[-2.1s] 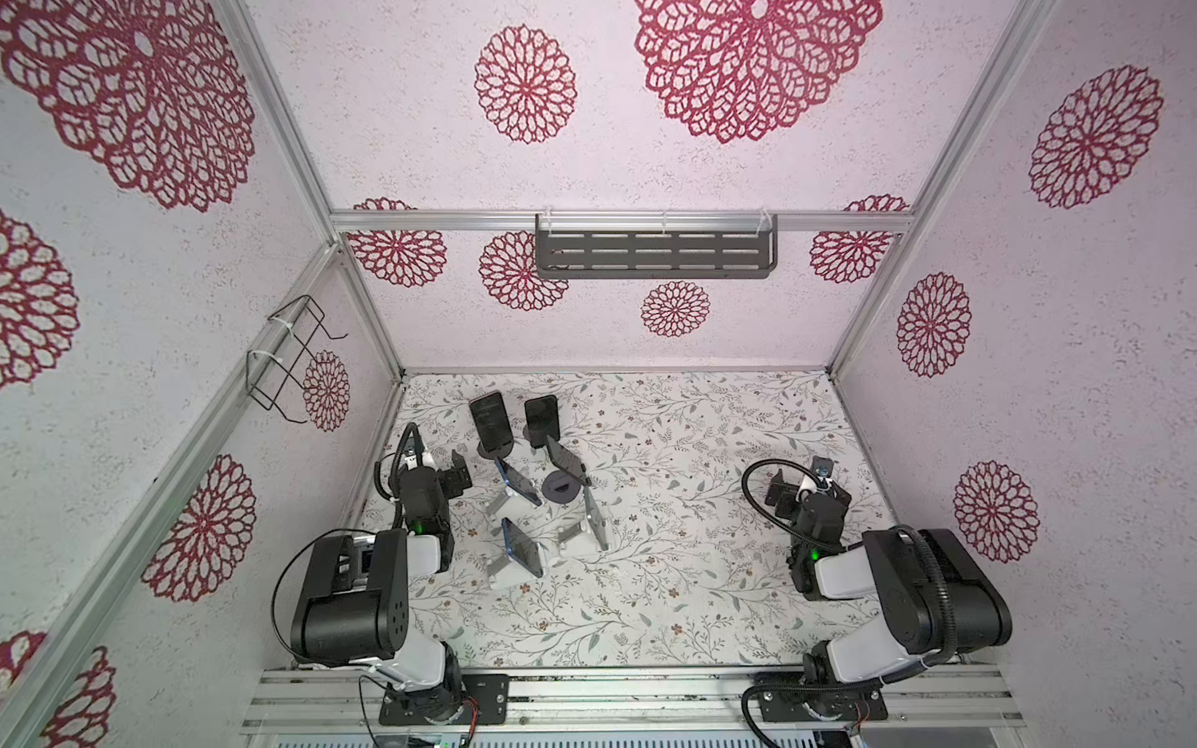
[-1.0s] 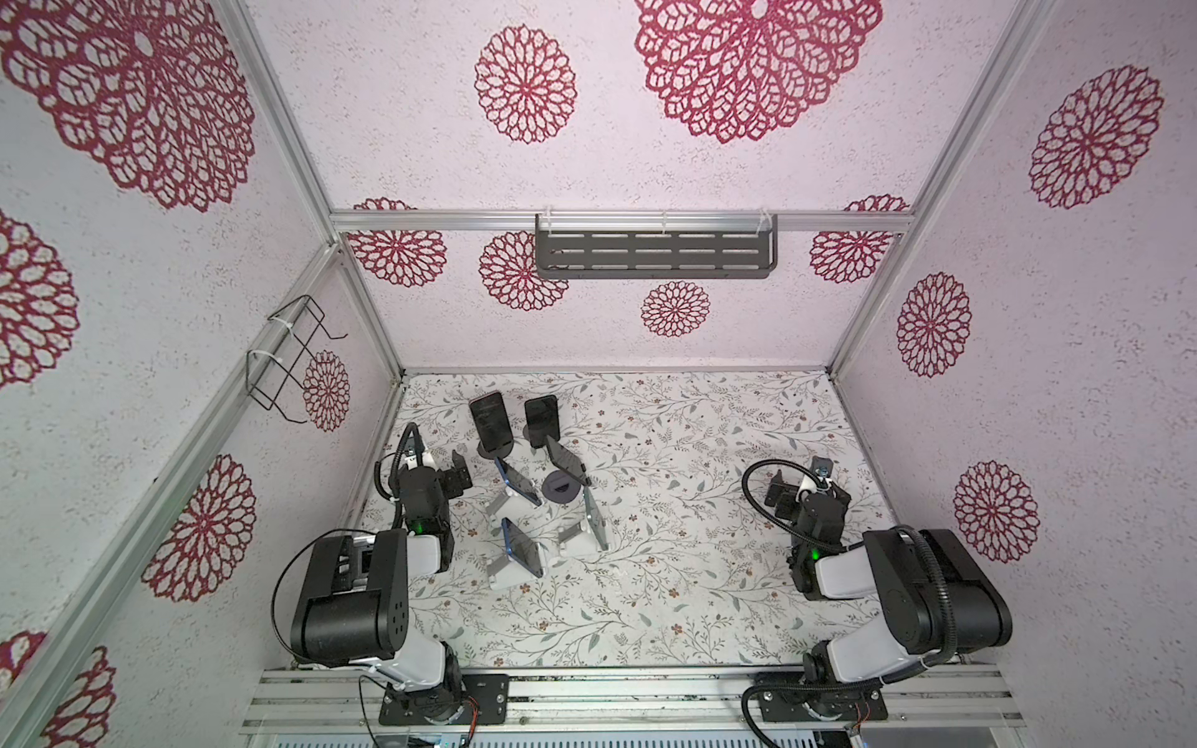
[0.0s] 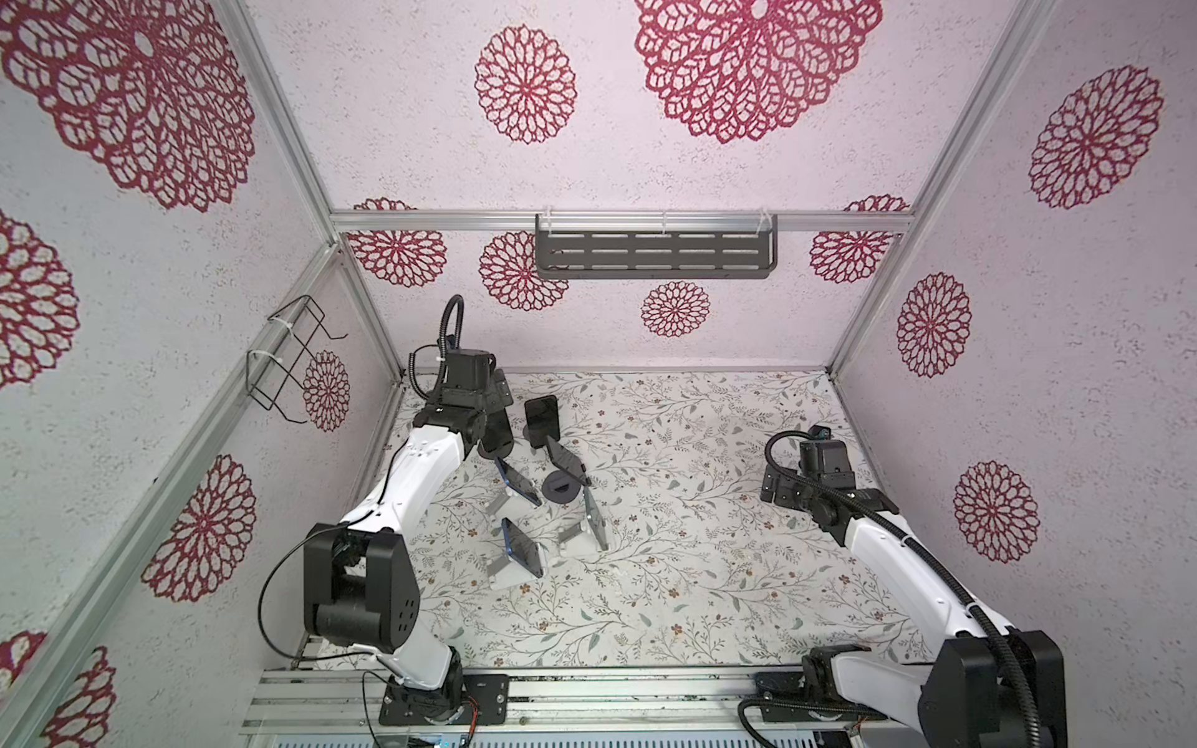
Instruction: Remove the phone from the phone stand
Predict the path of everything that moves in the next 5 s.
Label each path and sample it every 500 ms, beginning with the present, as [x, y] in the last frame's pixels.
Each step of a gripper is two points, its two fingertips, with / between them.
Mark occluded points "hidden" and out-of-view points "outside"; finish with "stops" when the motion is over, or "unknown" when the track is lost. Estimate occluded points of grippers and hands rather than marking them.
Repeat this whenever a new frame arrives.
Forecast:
black phone: [492, 423] [492, 423] [492, 423] [492, 423] [489, 416] [487, 409] [500, 416] [536, 442] [564, 441] [589, 435] [604, 432]
left gripper: [509, 393]/[475, 398] [515, 401]/[475, 408] [513, 407]/[473, 414] [509, 409]/[473, 415] [505, 404]/[471, 409] [504, 396]/[469, 403] [515, 401]/[481, 413] [545, 422]/[516, 438] [559, 412]/[535, 438] [570, 397]/[550, 434] [567, 397]/[551, 436]
right gripper: [765, 471]/[763, 499] [767, 478]/[765, 508] [767, 480]/[765, 510] [767, 481]/[765, 511] [765, 480]/[762, 511] [737, 475]/[742, 505] [655, 466]/[680, 492] [574, 453]/[608, 476] [584, 441]/[610, 465] [602, 429]/[619, 456] [615, 424]/[626, 450]

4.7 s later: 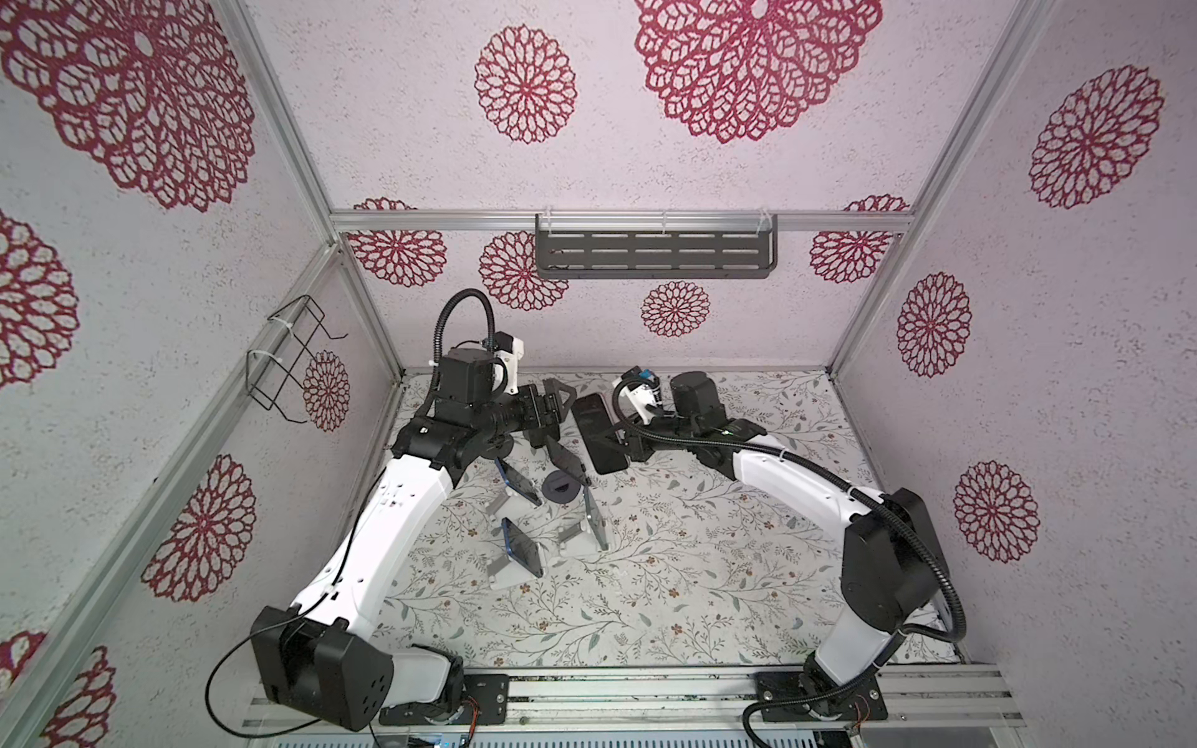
black phone: [598, 432] [608, 431] [617, 431] stops
left gripper: [574, 391]/[556, 432] [563, 401]/[549, 439] [552, 412]/[542, 447] [541, 423]/[535, 454] [541, 423]/[536, 454] [543, 419]/[539, 452] [549, 409]/[544, 446] [543, 401]/[533, 434] [541, 400]/[524, 426] [549, 402]/[525, 422] [557, 404]/[526, 419]
right gripper: [610, 424]/[623, 453] [618, 423]/[628, 449] [626, 422]/[633, 445] [634, 421]/[638, 441] [634, 421]/[638, 441] [636, 417]/[642, 439] [641, 422]/[661, 441] [656, 442]/[685, 457] [671, 468]/[700, 483] [682, 494]/[711, 513] [694, 520]/[722, 542]

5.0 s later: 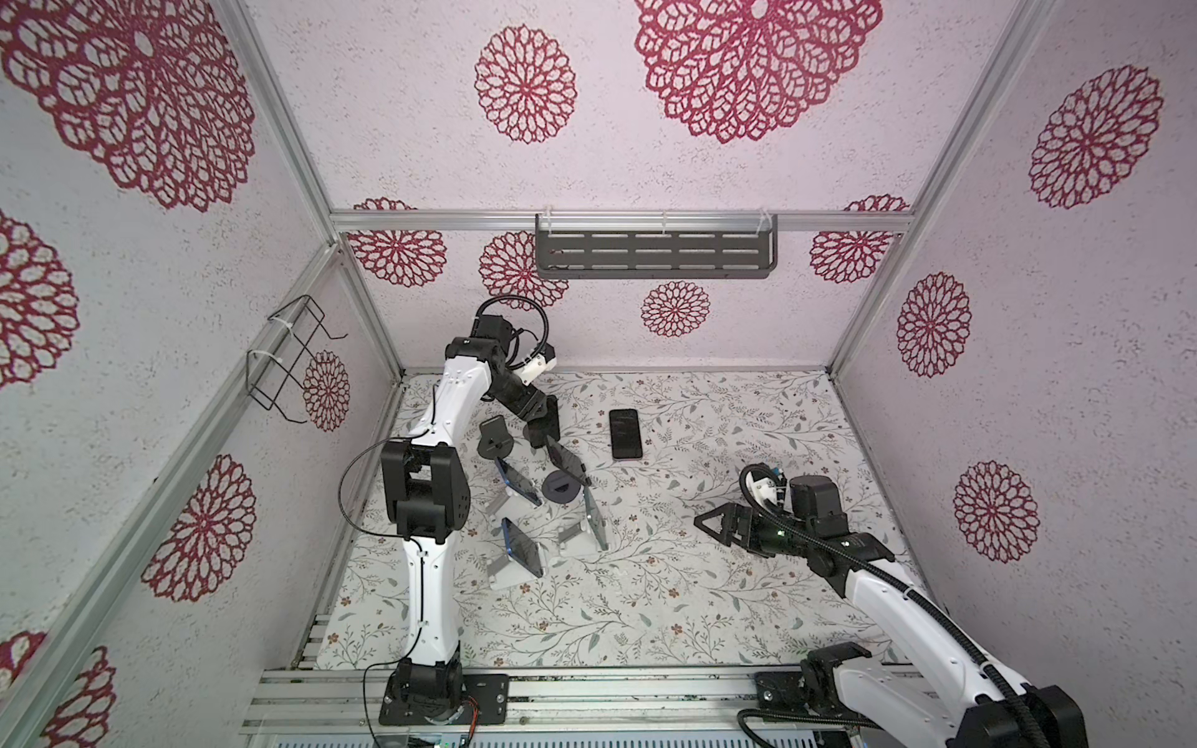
black phone: [542, 419] [542, 416] [542, 414] [545, 376] [575, 378] [596, 406] [610, 430] [613, 428] [643, 420] [676, 410] [672, 423]
left gripper: [557, 404]/[526, 419] [557, 401]/[527, 416] [556, 399]/[529, 414] [549, 355]/[531, 379] [559, 356]/[549, 382] [579, 388]/[572, 412] [597, 417]/[591, 439] [595, 412]/[594, 439] [574, 398]/[574, 430] [527, 396]/[513, 421] [504, 414]/[493, 441]
right gripper: [694, 520]/[722, 542] [693, 522]/[721, 543] [692, 523]/[720, 544] [692, 488]/[722, 513] [676, 441]/[707, 466] [641, 430]/[666, 464] [609, 427]/[628, 470] [606, 421]/[625, 459] [627, 414]/[648, 437] [661, 408]/[694, 411] [655, 421]/[689, 421]

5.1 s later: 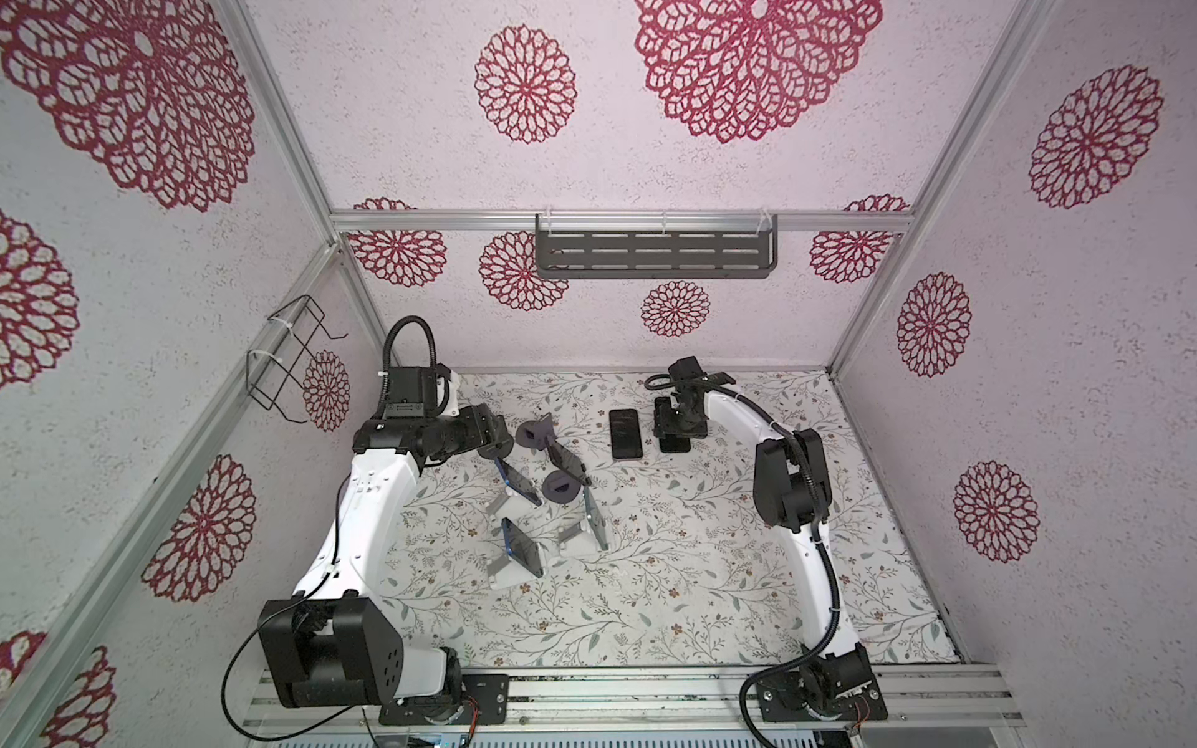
blue-edged dark phone: [518, 482] [518, 482] [518, 482] [518, 482] [518, 482] [518, 482] [518, 482] [518, 481] [513, 467] [493, 433] [562, 455]
left gripper: [501, 417]/[490, 443] [492, 417]/[481, 443] [494, 417]/[482, 443] [494, 417]/[483, 443] [508, 425]/[499, 453] [512, 446]/[501, 471] [514, 458]/[503, 483] [516, 461]/[507, 483] [511, 449]/[503, 470] [488, 420]/[481, 448] [548, 438]/[542, 462]
right gripper: [655, 423]/[688, 423] [647, 424]/[681, 424] [646, 424]/[681, 424] [644, 428]/[679, 428] [642, 430]/[682, 430] [668, 443]/[685, 459] [692, 460]/[694, 485] [700, 467]/[702, 494] [695, 470]/[701, 496] [674, 475]/[696, 499] [637, 476]/[675, 501]

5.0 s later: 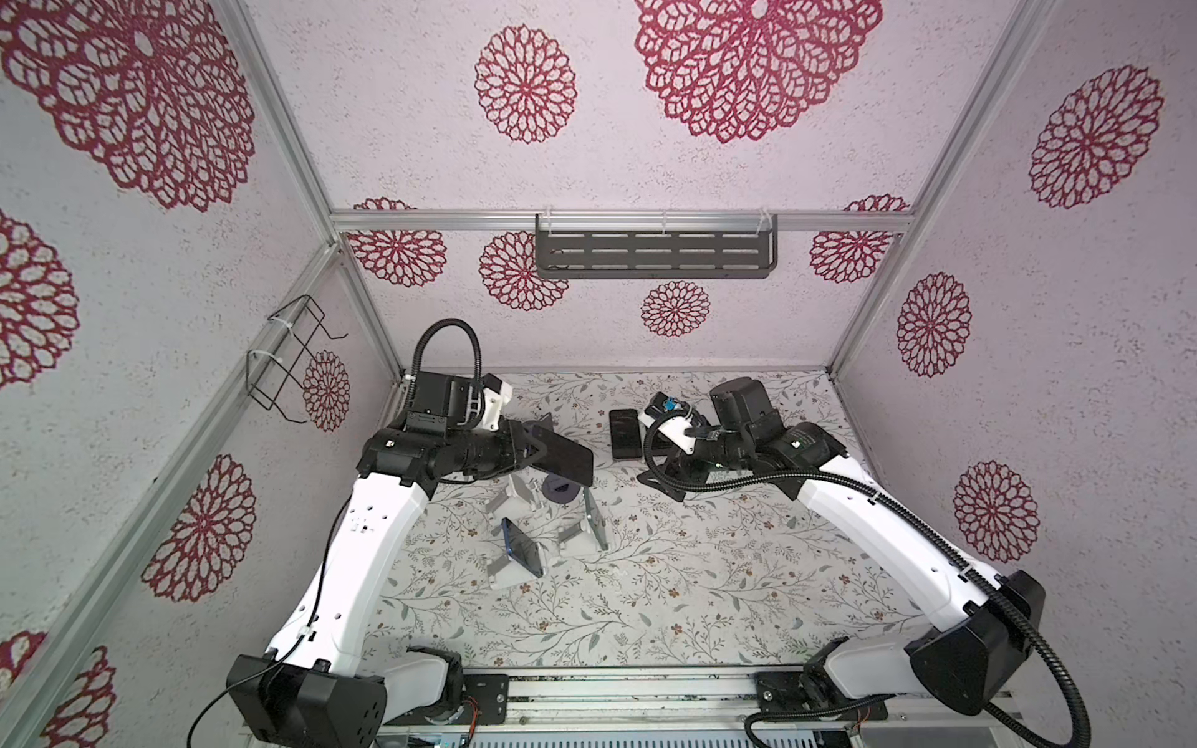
blue-edged dark phone: [559, 454] [594, 468] [598, 464] [598, 459] [603, 454] [644, 432] [692, 417] stops
left gripper: [546, 438]/[541, 462] [574, 450]/[567, 471] [579, 446]/[571, 468] [580, 442]/[572, 465] [583, 436]/[571, 467] [560, 418]/[548, 446] [526, 415]/[518, 444] [510, 419]/[503, 449] stops
right gripper: [638, 477]/[677, 501] [620, 466]/[645, 505] [603, 458]/[622, 495] [597, 452]/[611, 484] [597, 447]/[610, 476] [633, 426]/[652, 451] [676, 415]/[706, 424] [678, 418]/[711, 419] stops

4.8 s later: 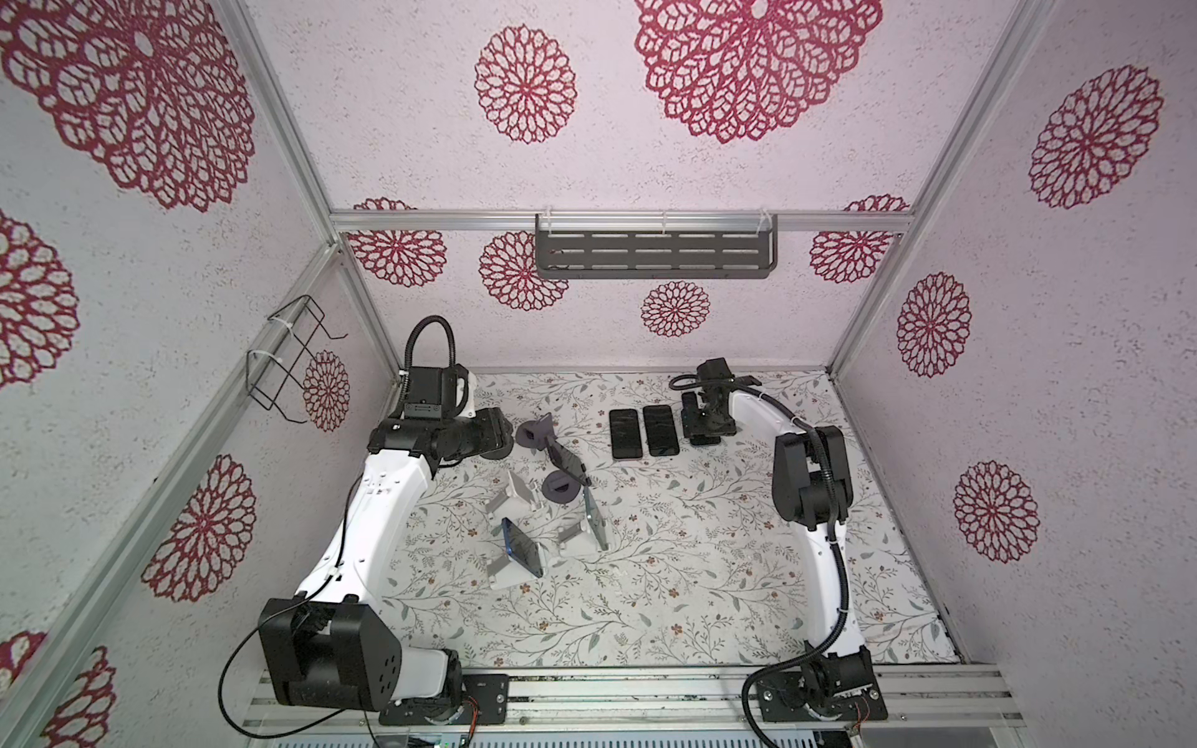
dark gray phone: [567, 460] [567, 460] [567, 460] [567, 460] [567, 460] [567, 460] [567, 460] [567, 460] [567, 461] [569, 453] [581, 436]
left gripper: [505, 417]/[497, 447] [504, 417]/[497, 447] [504, 417]/[496, 447] [504, 417]/[496, 447] [516, 419]/[509, 448] [535, 424]/[529, 454] [548, 430]/[544, 459] [554, 436]/[547, 461] [557, 443]/[550, 460] [558, 434]/[550, 455] [566, 417]/[558, 439]
right gripper: [683, 419]/[718, 419] [682, 420]/[717, 420] [681, 422]/[717, 422] [680, 423]/[719, 423] [692, 421]/[723, 432] [704, 446]/[722, 470] [713, 490]/[729, 517] [722, 500]/[736, 527] [724, 499]/[739, 527] [726, 499]/[741, 527] [726, 473]/[743, 501]

